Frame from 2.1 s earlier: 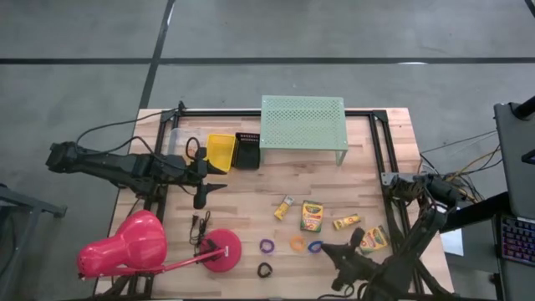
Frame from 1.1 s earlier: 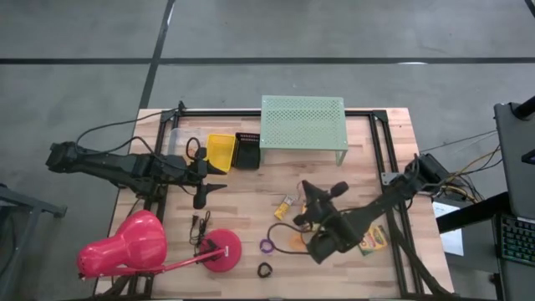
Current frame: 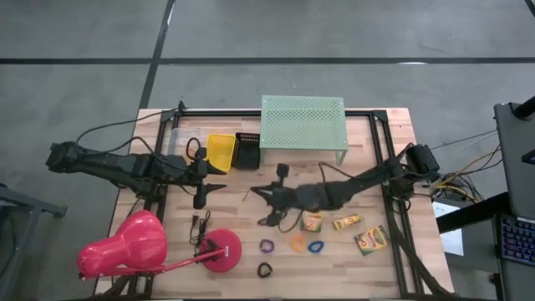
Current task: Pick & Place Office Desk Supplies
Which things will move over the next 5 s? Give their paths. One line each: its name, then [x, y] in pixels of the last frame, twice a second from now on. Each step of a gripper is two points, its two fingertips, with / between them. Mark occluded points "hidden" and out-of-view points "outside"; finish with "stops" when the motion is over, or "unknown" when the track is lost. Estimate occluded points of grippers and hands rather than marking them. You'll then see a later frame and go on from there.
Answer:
red rubber band: [247, 194] [253, 184] [250, 190] [245, 188] [230, 184] [223, 181] [222, 183] stops
robot's right gripper: [251, 188]/[251, 188] [251, 172]/[251, 172] [248, 179]/[248, 179] [247, 180]/[247, 180] [225, 175]/[225, 175] [222, 173]/[222, 173] [221, 176]/[221, 176] stops

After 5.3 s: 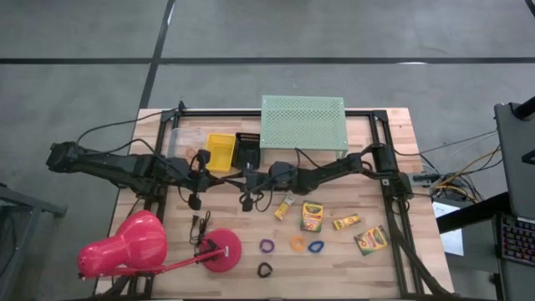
red rubber band: [222, 186] [221, 180] [215, 162] [204, 145] [193, 135] hidden hidden hidden hidden hidden hidden
robot's left gripper: [224, 182]/[224, 182] [225, 182]/[224, 182] [210, 146]/[210, 146] [203, 131]/[203, 131] [197, 126]/[197, 126] [193, 128]/[193, 128] [190, 136]/[190, 136] [178, 152]/[178, 152] [181, 153]/[181, 154] [179, 153]/[185, 154] [186, 154]/[194, 156]
robot's right gripper: [221, 178]/[221, 178] [222, 177]/[222, 177] [224, 168]/[224, 166] stops

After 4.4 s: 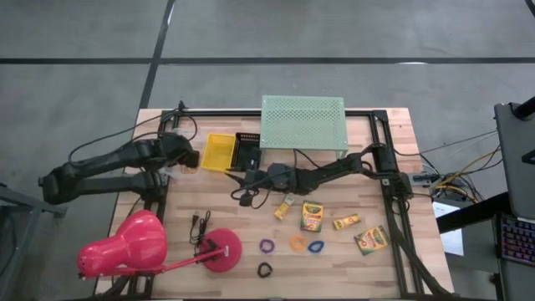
robot's left gripper: [179, 153]/[184, 154] [185, 156]/[193, 157] [182, 138]/[191, 138] [186, 149]/[194, 150] [188, 154]/[195, 154] [177, 149]/[183, 150] [179, 148]/[185, 150] [181, 146]/[187, 147] [196, 141]/[201, 139] [204, 140]/[210, 139] [227, 145]/[230, 150]
robot's right gripper: [226, 172]/[226, 170] [226, 172]/[226, 170] [226, 172]/[226, 169] [226, 172]/[226, 169] [226, 172]/[226, 169] [226, 172]/[226, 169] [227, 173]/[227, 171] [227, 173]/[227, 170] [227, 173]/[228, 170] [228, 174]/[229, 172] [230, 182]/[231, 179]

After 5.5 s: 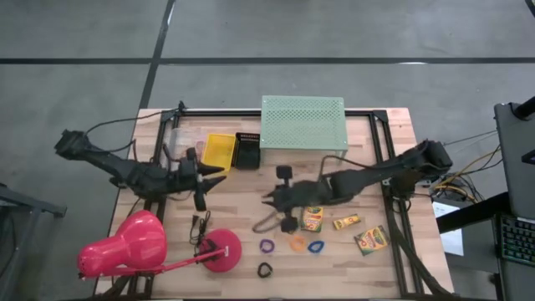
robot's left gripper: [225, 169]/[227, 177] [225, 170]/[227, 178] [223, 169]/[225, 177] [213, 168]/[214, 177] [217, 169]/[219, 178] [238, 177]/[239, 185] [243, 179]/[244, 187] [253, 182]/[256, 190] [264, 185]/[266, 192] [277, 188]/[280, 194] [280, 194]/[287, 203]
robot's right gripper: [262, 201]/[262, 199] [287, 215]/[287, 212] [293, 214]/[293, 212] [291, 219]/[291, 217] [299, 215]/[299, 212] [319, 206]/[319, 203] [322, 204]/[322, 201] [319, 207]/[319, 204] stops

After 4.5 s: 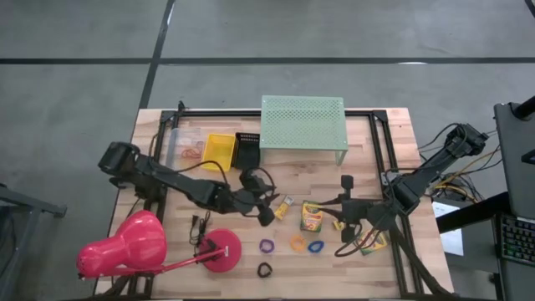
small yellow and silver pack: [284, 207] [284, 207] [284, 207] [284, 207] [285, 207] [286, 207] [272, 196] [248, 178] [224, 161] [216, 149] [218, 150]
robot's left gripper: [277, 188]/[280, 194] [280, 194]/[287, 203] [283, 204]/[290, 215] [281, 204]/[288, 215] [279, 204]/[286, 214] [280, 206]/[284, 212] [279, 203]/[283, 208] [252, 181]/[258, 185] [218, 166]/[224, 168] [213, 145]/[219, 146] [215, 151]/[221, 152]

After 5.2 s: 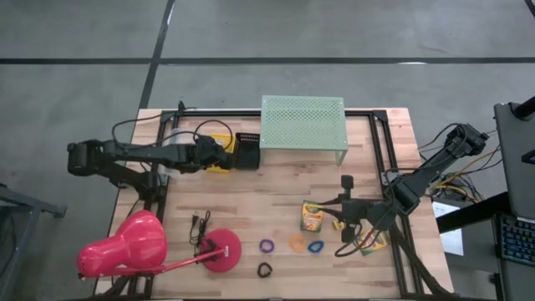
robot's left gripper: [215, 153]/[221, 154] [216, 154]/[222, 155] [213, 153]/[225, 156] [224, 155]/[236, 158] [241, 168]/[251, 174] [263, 188]/[269, 201] [283, 209]/[284, 223] [303, 214]/[303, 229] [307, 208]/[305, 222] [308, 211]/[307, 224] [301, 211]/[300, 223]

